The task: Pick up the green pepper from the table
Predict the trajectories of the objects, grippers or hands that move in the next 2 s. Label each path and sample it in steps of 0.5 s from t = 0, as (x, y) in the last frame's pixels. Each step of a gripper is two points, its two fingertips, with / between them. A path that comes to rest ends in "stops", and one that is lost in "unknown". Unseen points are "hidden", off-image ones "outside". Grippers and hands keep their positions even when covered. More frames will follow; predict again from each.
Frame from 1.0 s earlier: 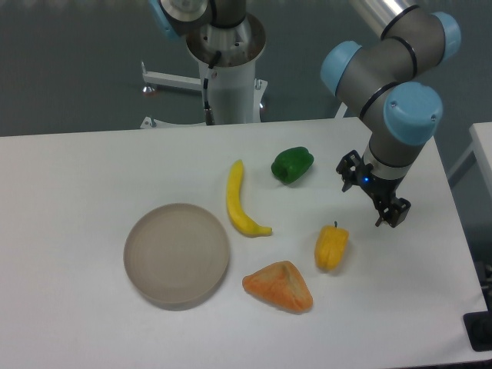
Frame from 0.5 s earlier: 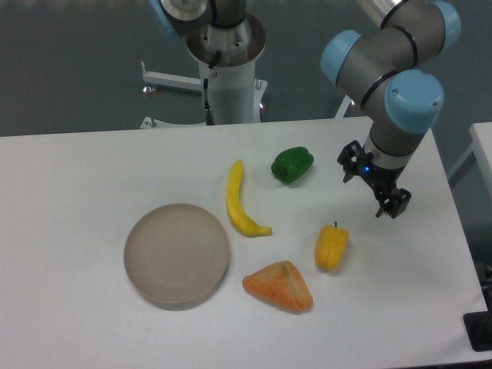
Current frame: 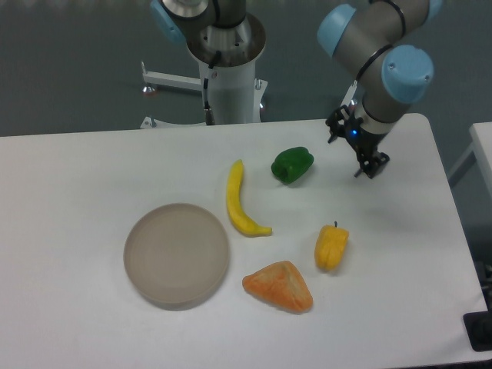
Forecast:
green bell pepper: (292, 165) (292, 165) (298, 166) (310, 170) (345, 174)
gripper: (354, 167)/(331, 136) (308, 169)/(286, 139) (296, 180)/(274, 154) (309, 177)/(307, 174) (357, 179)/(355, 177)

